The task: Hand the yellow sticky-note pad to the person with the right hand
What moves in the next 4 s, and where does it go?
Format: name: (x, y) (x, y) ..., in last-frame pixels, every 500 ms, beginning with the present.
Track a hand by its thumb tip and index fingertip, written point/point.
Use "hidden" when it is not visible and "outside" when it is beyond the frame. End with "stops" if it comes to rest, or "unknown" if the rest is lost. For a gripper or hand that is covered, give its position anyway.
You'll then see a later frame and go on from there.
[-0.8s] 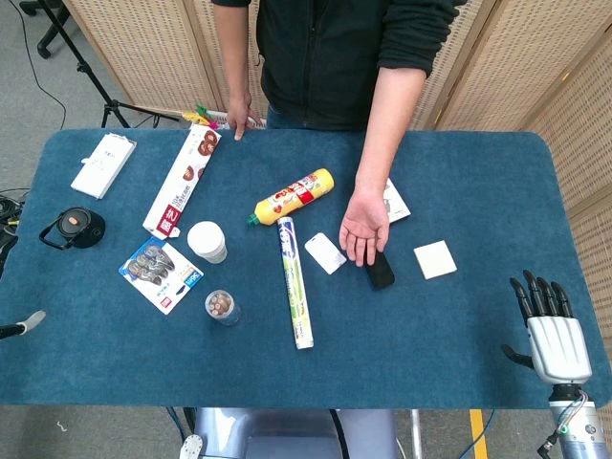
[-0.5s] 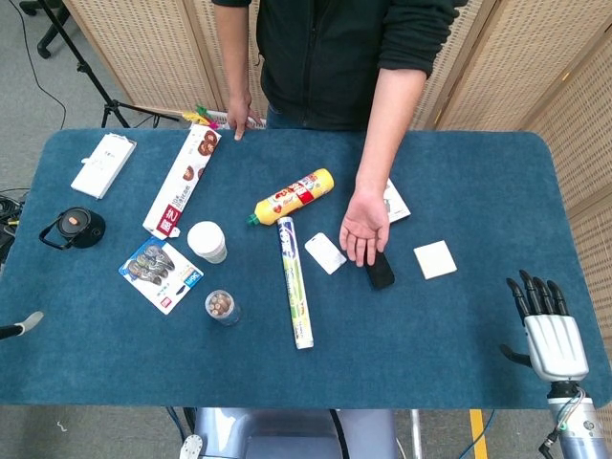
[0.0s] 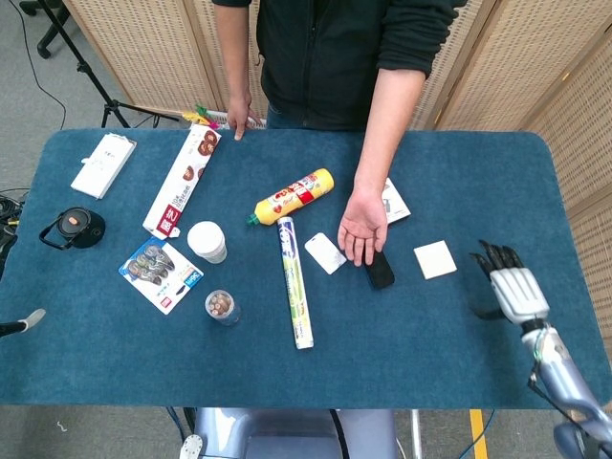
yellow sticky-note pad: (435, 259) (435, 259) (435, 259) (444, 263) (460, 264) (455, 242) (407, 230) (362, 236) (345, 239)
left robot hand: (44, 311)/(15, 237) (51, 308)/(27, 234) stops
right robot hand: (472, 309)/(473, 255) (452, 287)/(446, 235) (447, 283)/(439, 237) (456, 283)/(451, 239) (472, 283)/(470, 241) (466, 265)/(468, 220) (420, 254)/(419, 207) (372, 259)/(374, 213) (366, 263)/(367, 204)

